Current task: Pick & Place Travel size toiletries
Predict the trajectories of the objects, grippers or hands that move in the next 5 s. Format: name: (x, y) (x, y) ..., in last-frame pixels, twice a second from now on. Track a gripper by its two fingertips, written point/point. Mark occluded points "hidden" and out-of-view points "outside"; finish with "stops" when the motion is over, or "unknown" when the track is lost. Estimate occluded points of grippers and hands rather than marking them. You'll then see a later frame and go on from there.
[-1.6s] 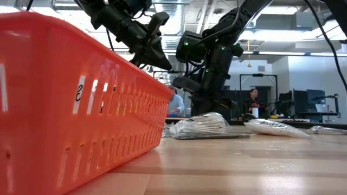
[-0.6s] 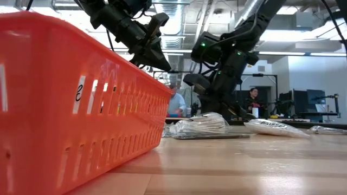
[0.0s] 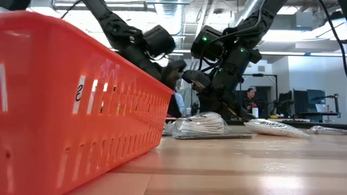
flat black item in plastic wrap: (214, 136) (215, 137) (216, 137) (217, 138) (217, 138) (217, 138) (220, 139) (222, 140) stops
robot's left gripper: (179, 115)/(179, 114) (175, 105)/(175, 105) (161, 104)/(162, 104) (166, 101)/(166, 101) (162, 105)/(162, 105) (162, 105)/(162, 105) (161, 105)/(161, 105) (160, 115)/(164, 111) (162, 113)/(166, 109) (163, 113)/(167, 109) (168, 121)/(173, 115)
robot's right gripper: (199, 130)/(199, 130) (203, 131)/(203, 131) (197, 120)/(197, 120) (193, 117)/(193, 117) (193, 123)/(193, 123) (197, 132)/(197, 132) (197, 134)/(197, 134) (190, 120)/(190, 120) (187, 126)/(187, 126) (189, 136)/(189, 136) (191, 137)/(191, 137)

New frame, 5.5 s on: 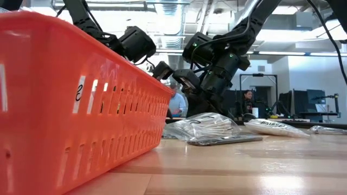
robot's left gripper: (160, 128)/(171, 117) (162, 128)/(177, 113) (172, 127)/(183, 114) (175, 124)/(176, 123) (171, 122)/(171, 122) (163, 91)/(163, 91) (164, 40)/(164, 40) (167, 18)/(167, 18) (167, 1)/(167, 1) outside outside
robot's right gripper: (192, 138)/(192, 138) (192, 138)/(192, 138) (188, 137)/(188, 137) (187, 137)/(187, 137) (185, 133)/(186, 133) (180, 88)/(186, 97) (189, 7)/(191, 21) outside/(194, 3) outside/(194, 2) outside/(186, 6) outside

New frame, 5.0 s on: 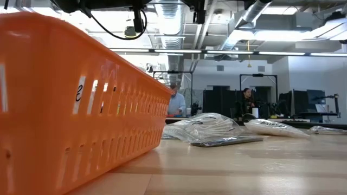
robot's left gripper: outside outside outside (156, 7)/outside (161, 6)/outside outside outside outside outside (149, 44)/(151, 42) (128, 73)/(129, 72)
robot's right gripper: outside outside outside outside outside outside outside outside outside outside/(288, 7) (220, 13)/(224, 23)

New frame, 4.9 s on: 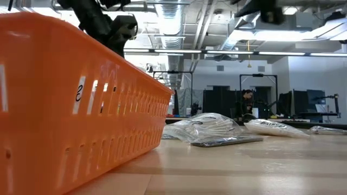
robot's left gripper: (126, 73)/(127, 73) (133, 71)/(134, 70) (138, 73)/(139, 72) (147, 83)/(148, 82) (152, 80)/(153, 79) (168, 66)/(168, 64) (168, 66)/(169, 64) (169, 64)/(170, 63) (170, 64)/(171, 62) (170, 63)/(171, 61) (171, 60)/(172, 59)
robot's right gripper: (231, 8)/(235, 18) (214, 40)/(218, 49) (249, 76)/(253, 80) (269, 97)/(266, 97) (276, 108)/(265, 107) (284, 122)/(271, 119) (281, 131)/(270, 127) (280, 132)/(273, 130) (274, 130)/(272, 130) (268, 116)/(268, 116) (275, 94)/(275, 94)

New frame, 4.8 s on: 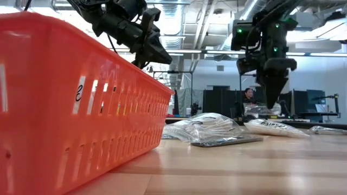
small toiletry in clear bag: (262, 109) (310, 72) hidden hidden hidden hidden hidden hidden hidden hidden hidden
robot's left gripper: (170, 61)/(171, 60) (172, 58)/(173, 56) (181, 41)/(182, 39) (185, 22)/(185, 21) (187, 17)/(187, 16) (188, 13)/(188, 12) (189, 9)/(189, 8) (189, 8)/(189, 8) (190, 6)/(190, 6) (190, 12)/(190, 12) (186, 15)/(186, 14)
robot's right gripper: (269, 107)/(269, 107) (304, 65)/(304, 65) outside outside outside outside outside outside outside (316, 57)/(316, 58) (315, 85)/(316, 86)

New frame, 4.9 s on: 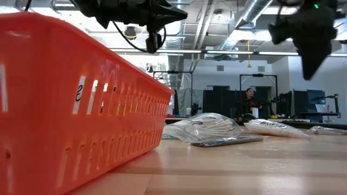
slim white toiletry in clear wrap: (329, 131) (329, 131) (329, 131) (328, 131) (324, 131) (310, 131) (297, 131) (292, 131) (292, 130) (299, 102) (324, 56)
robot's left gripper: (186, 15)/(186, 15) (186, 18)/(186, 18) (185, 23)/(185, 22) (184, 24)/(184, 23) (184, 22)/(184, 22) (184, 23)/(184, 22) (184, 23)/(184, 22) (184, 23)/(184, 22) (184, 23)/(184, 22) (184, 20)/(184, 20) (187, 18)/(187, 17)
robot's right gripper: (306, 79)/(307, 80) (324, 89)/(322, 90) (317, 108)/(319, 109) (322, 127)/(336, 123) (308, 133)/(322, 132) (265, 105)/(279, 112) (286, 126)/(293, 128) (290, 136)/(294, 135) (290, 136)/(294, 135) (287, 110)/(288, 110) (333, 55)/(336, 57)

